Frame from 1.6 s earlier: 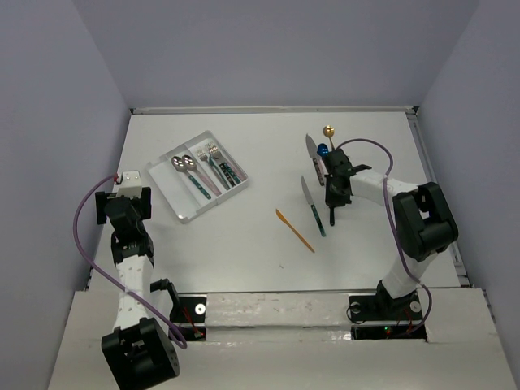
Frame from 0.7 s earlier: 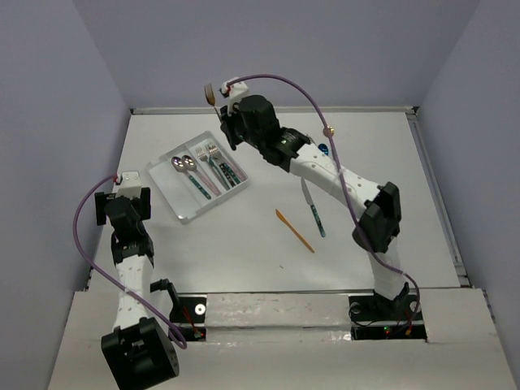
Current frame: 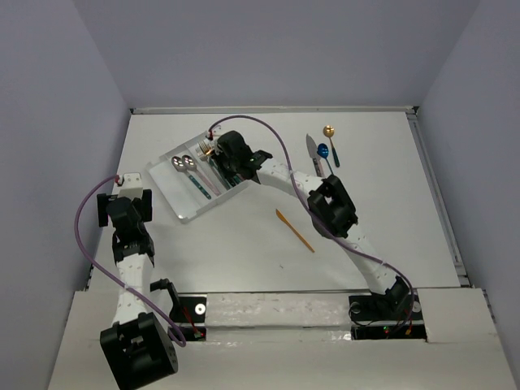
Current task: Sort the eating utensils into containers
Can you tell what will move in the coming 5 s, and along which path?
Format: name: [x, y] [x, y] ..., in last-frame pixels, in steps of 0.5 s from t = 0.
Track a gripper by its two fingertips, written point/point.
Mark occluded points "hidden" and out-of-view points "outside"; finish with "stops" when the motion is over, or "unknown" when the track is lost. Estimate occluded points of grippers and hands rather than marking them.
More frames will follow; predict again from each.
gold spoon with dark handle: [332, 145] [332, 145] [332, 145] [332, 145] [333, 145] [332, 140] [297, 132] [196, 152] [197, 168] [200, 172] [201, 175]
robot's right gripper: [219, 171]/[221, 170] [222, 167]/[232, 160] [322, 154]/[342, 155] [336, 173]/[350, 174] [334, 151]/[344, 150] [339, 152]/[339, 152] [317, 133]/[317, 133] [183, 171]/[183, 171] [201, 169]/[201, 168] [202, 181]/[208, 176] [228, 165]/[240, 157]

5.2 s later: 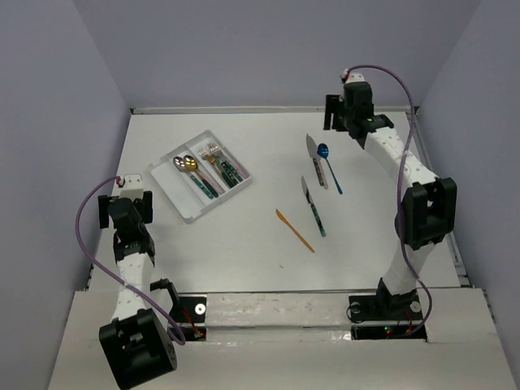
blue spoon: [329, 167] [330, 167] [331, 167] [320, 151] [187, 167] [194, 171] [195, 175] stops
robot's left gripper: [106, 210]/[135, 206] [106, 210]/[135, 207] [106, 210]/[135, 207] [105, 209]/[135, 206] [99, 189]/[131, 188] [131, 184]/[160, 189] stops
robot's right gripper: [321, 123]/[340, 123] [324, 166]/[338, 165] [330, 164]/[330, 164] [317, 142]/[317, 142] [180, 161]/[180, 161] [191, 169]/[191, 169] [194, 174]/[202, 166] [261, 124]/[282, 117] [312, 171]/[325, 170] [324, 172]/[328, 172] [320, 173]/[325, 172]

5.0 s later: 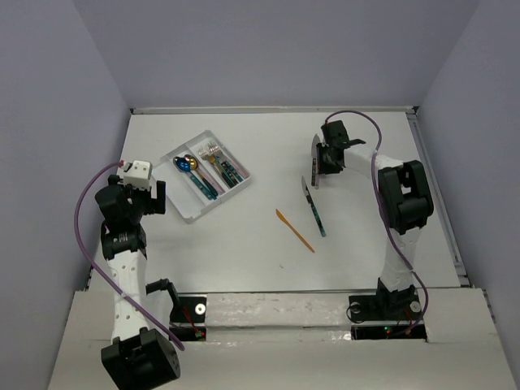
pink-handled knife: [317, 161] [317, 161] [317, 161] [318, 160] [327, 157] [259, 134] [188, 153] [171, 162] [170, 161] [169, 164] [167, 168]
robot's left gripper: [132, 187]/[161, 191] [132, 188]/[161, 192] [131, 189]/[161, 193] [131, 189]/[161, 193] [131, 189]/[161, 193] [127, 174]/[158, 179] [145, 155]/[174, 166] [146, 157]/[173, 163] [149, 159]/[172, 162] [159, 162]/[173, 164] [171, 165]/[171, 165]
robot's right gripper: [320, 173]/[325, 172] [319, 169]/[324, 168] [316, 168]/[321, 167] [319, 166]/[321, 166] [328, 161]/[328, 161] [250, 137]/[250, 137] [190, 163]/[190, 163] [177, 172]/[177, 172] [175, 171]/[175, 171] [173, 173]/[173, 173] [173, 175]/[173, 175]

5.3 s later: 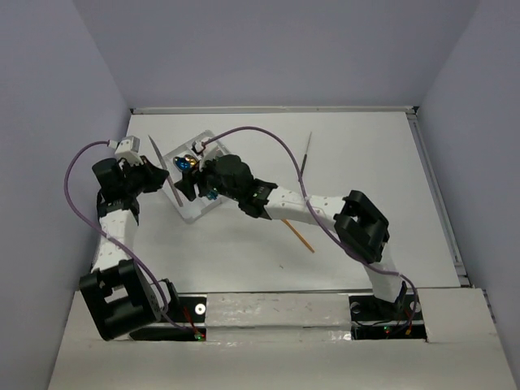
pink-handled knife: [166, 171] [170, 175] [174, 186] [176, 193] stops
orange plastic knife: [295, 231] [295, 231] [295, 231] [295, 231] [295, 231] [294, 231] [289, 229] [242, 160] [203, 148] [193, 156] [186, 154]
robot's left gripper: [168, 171]/[168, 171] [171, 172]/[171, 172] [175, 185]/[175, 185] [164, 188]/[177, 179] [134, 153]/[159, 153] [130, 174]/[158, 176] [129, 178]/[158, 180] [123, 179]/[152, 179] [117, 184]/[146, 182] stops
robot's right gripper: [176, 183]/[190, 171] [201, 179]/[217, 168] [209, 182]/[225, 170] [237, 174]/[254, 165] [293, 217]/[309, 210] [296, 242]/[305, 238] [294, 239]/[294, 239] [247, 170]/[247, 170] [205, 156]/[205, 156] [197, 169]/[197, 169] [187, 166]/[187, 166]

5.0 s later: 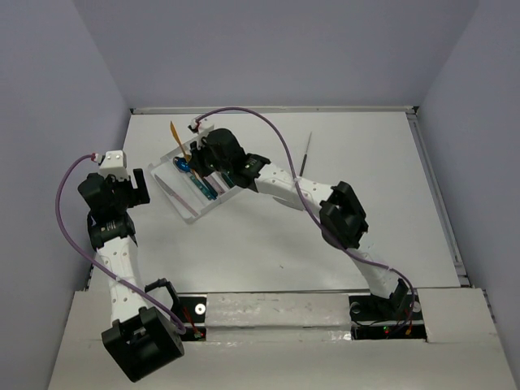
orange plastic knife: [186, 152] [179, 178] [179, 191] [184, 193] stops
green-handled knife: [307, 209] hidden [307, 209] [307, 209] [307, 209] [307, 209] [312, 204] [297, 197] [234, 146] [192, 140] [172, 148]
robot's left gripper: [115, 187]/[143, 184] [112, 187]/[140, 184] [111, 187]/[139, 184] [112, 186]/[140, 183] [115, 186]/[143, 183] [116, 184]/[144, 182] [116, 184]/[145, 183] [117, 184]/[145, 183] [139, 154]/[166, 161] [165, 151]/[188, 159] [168, 152]/[183, 154]
robot's right gripper: [187, 165]/[187, 165] [182, 192]/[182, 192] [186, 203]/[186, 203] [186, 210]/[196, 201] [289, 180]/[309, 171] [320, 220]/[341, 213] [320, 215]/[324, 214] [306, 219]/[308, 218] [244, 158]/[246, 157] [193, 163]/[195, 161] [179, 167]/[181, 166]

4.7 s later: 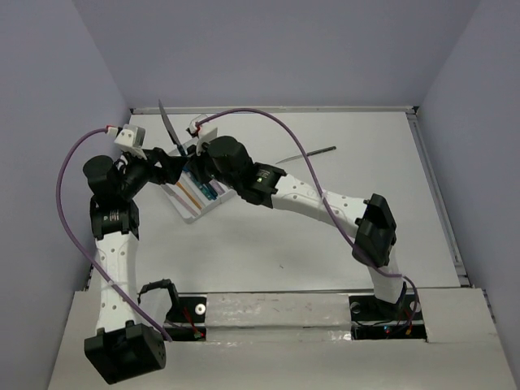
green-handled knife: [178, 143] [168, 152] [167, 156] [172, 176] [173, 188] [180, 187] stops
dark-handled knife: [306, 155] [306, 155] [306, 155] [306, 155] [306, 155] [306, 155] [306, 155] [306, 155] [305, 154] [304, 156] [240, 113]
robot's left gripper: [165, 151]/[186, 157] [172, 154]/[182, 156] [174, 155]/[175, 155] [175, 176]/[176, 175] [174, 188]/[179, 183] [164, 179]/[175, 171] [150, 158]/[165, 153] [147, 157]/[163, 152] [147, 157]/[162, 153] [149, 154]/[165, 151] [181, 152]/[197, 158]
robot's right gripper: [186, 164]/[187, 162] [177, 172]/[178, 171] [177, 180]/[193, 168] [233, 171]/[251, 162] [242, 175]/[260, 167] [297, 134]/[314, 127] [314, 163]/[319, 147] [317, 160]/[320, 143] [321, 156]/[321, 156] [318, 162]/[318, 162] [253, 134]/[253, 134]

